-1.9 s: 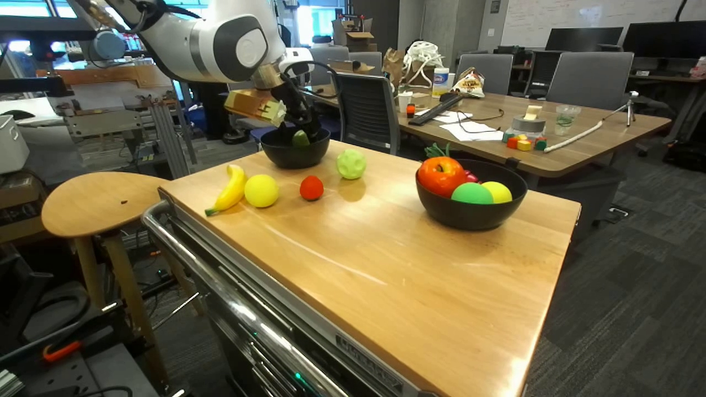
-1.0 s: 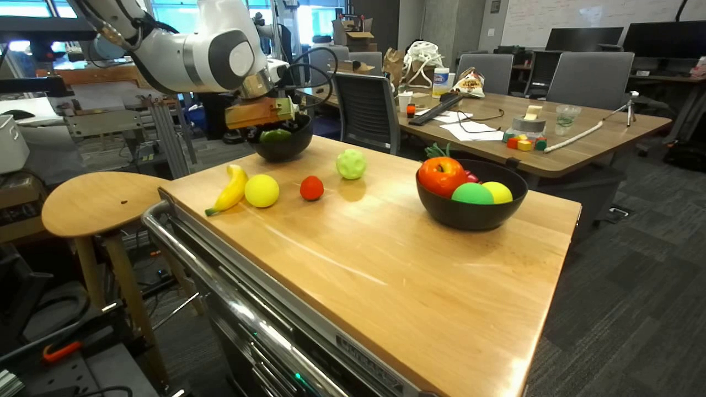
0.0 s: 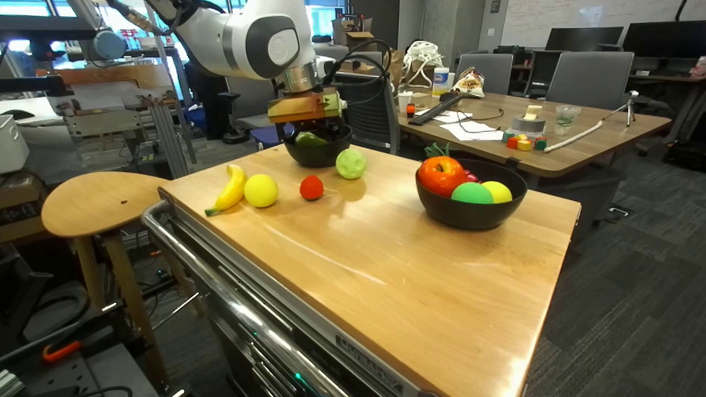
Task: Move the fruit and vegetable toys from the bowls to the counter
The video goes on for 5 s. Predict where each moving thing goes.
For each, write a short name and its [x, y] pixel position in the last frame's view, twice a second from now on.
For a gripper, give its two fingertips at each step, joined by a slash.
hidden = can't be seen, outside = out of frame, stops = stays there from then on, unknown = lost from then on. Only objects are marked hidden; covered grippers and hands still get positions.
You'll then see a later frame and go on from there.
dark green toy fruit: [311, 144] [311, 144] [311, 144] [313, 144] [315, 144] [315, 137] [304, 103] [300, 68] [314, 86] [319, 142] [326, 178]
gripper: [333, 149]/[299, 155] [328, 138]/[294, 137] [330, 136]/[295, 135] [329, 147]/[295, 147] [338, 157]/[306, 159] [335, 157]/[312, 159] [317, 112]/[293, 115] [311, 81]/[279, 83] [351, 116]/[314, 119] [340, 179]/[306, 184] [350, 189]/[316, 197]

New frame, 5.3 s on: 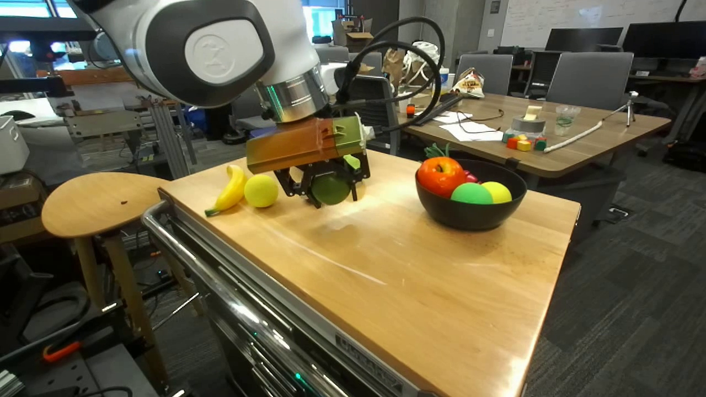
dark green toy fruit: [331, 186] [347, 190] [363, 194] [377, 197] [378, 197] [379, 197] [394, 196] [380, 197] [380, 197] [381, 197] [387, 197]
red toy radish with green leaves: [458, 173] [458, 173] [458, 173] [458, 173] [458, 173] [458, 173] [458, 173] [458, 173] [458, 173] [458, 172] [463, 153]
gripper: [354, 199]/[320, 208] [369, 185]/[322, 197] [347, 121]/[298, 124] [343, 92]/[294, 92] [383, 90]/[334, 94] [442, 100]/[391, 107] [484, 132]/[431, 138] [472, 148]/[423, 153] [452, 161]/[430, 163] [445, 157]/[443, 158] [463, 131]/[461, 131]

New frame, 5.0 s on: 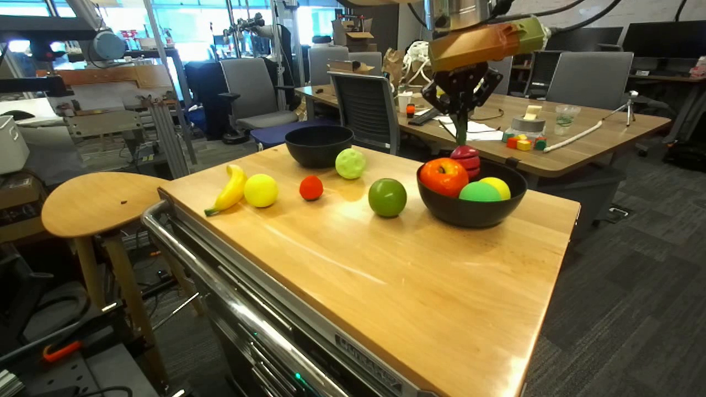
red toy radish with green leaves: [463, 153] [430, 111] [394, 127] [390, 158] stops
gripper: [463, 131]/[461, 131] [426, 86]/[424, 87] [394, 107]/[392, 107] [395, 123]/[386, 123] [436, 84]/[396, 83] [495, 84]/[438, 79] [494, 121]/[439, 111] [480, 182]/[433, 161] [467, 175]/[426, 153] [472, 184]/[431, 162] [477, 189]/[443, 172]

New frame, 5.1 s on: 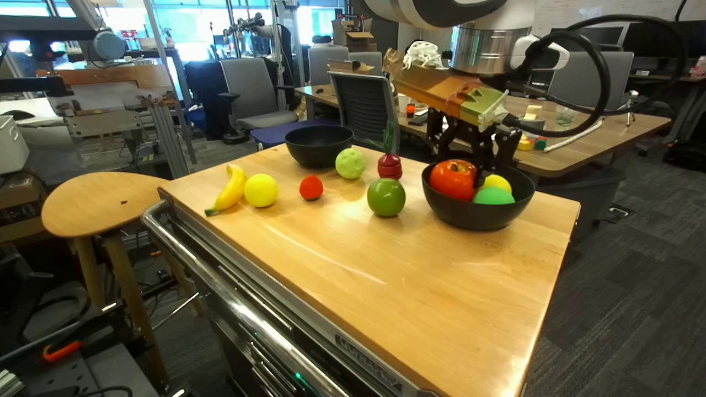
large red toy tomato: [453, 184] [431, 139] [360, 104] [354, 155] [348, 206] [341, 244] [333, 230] [318, 220] [305, 221] [327, 221] [308, 222]
bright green ball: [493, 205] [472, 206] stops
gripper: [477, 188]/[443, 171] [455, 130]/[418, 120] [384, 100]/[343, 90] [353, 177]/[311, 166] [349, 203]/[295, 191] [389, 132]/[330, 127] [428, 121]/[367, 116] [471, 120]/[409, 118] [492, 160]/[437, 145] [486, 175]/[433, 158] [494, 202]/[442, 183]

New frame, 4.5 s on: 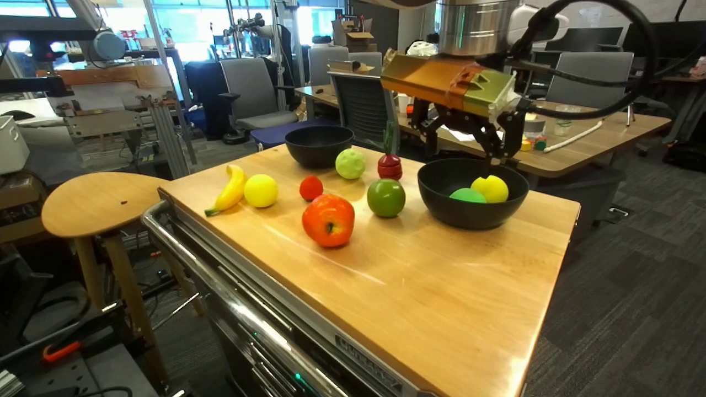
large red toy tomato: [329, 221] [307, 223] stops
bright green ball: [468, 205] [468, 205] [464, 194] [449, 172] [411, 145] [414, 219] [412, 257] [434, 259] [453, 263] [471, 267] [470, 266]
gripper: [485, 177]/[433, 159] [494, 203]/[442, 185] [485, 210]/[455, 200] [470, 167]/[442, 161] [428, 134]/[393, 129] [437, 216]/[398, 212] [443, 232]/[385, 230] [455, 203]/[385, 203] [511, 78]/[440, 80] [509, 113]/[442, 110] [499, 153]/[441, 148]

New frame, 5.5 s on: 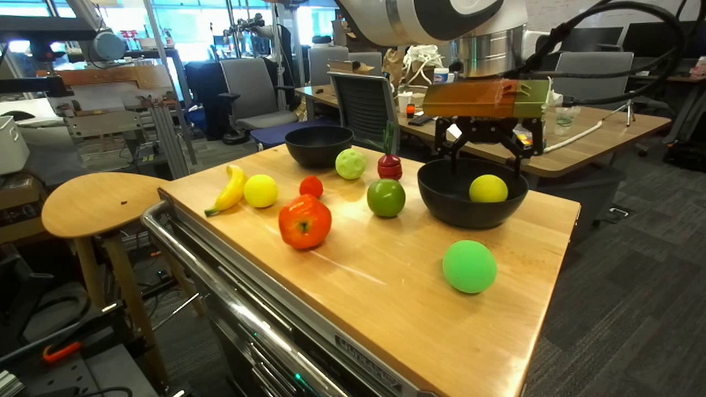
black bowl: [473, 193] [479, 194] [485, 194] stops
yellow ball: [489, 192] [494, 198] [499, 204] [501, 204] [502, 203] [498, 202] [487, 199] [479, 173] [436, 114] [405, 141] [392, 189]
gripper: [516, 179]/[459, 175] [532, 194]/[474, 191] [519, 202]/[482, 199] [490, 189]/[486, 189] [500, 173]/[473, 174] [526, 197]/[469, 195] [508, 218]/[466, 215] [495, 203]/[473, 202] [440, 128]/[425, 129] [409, 168]/[394, 168] [396, 218]/[381, 218]

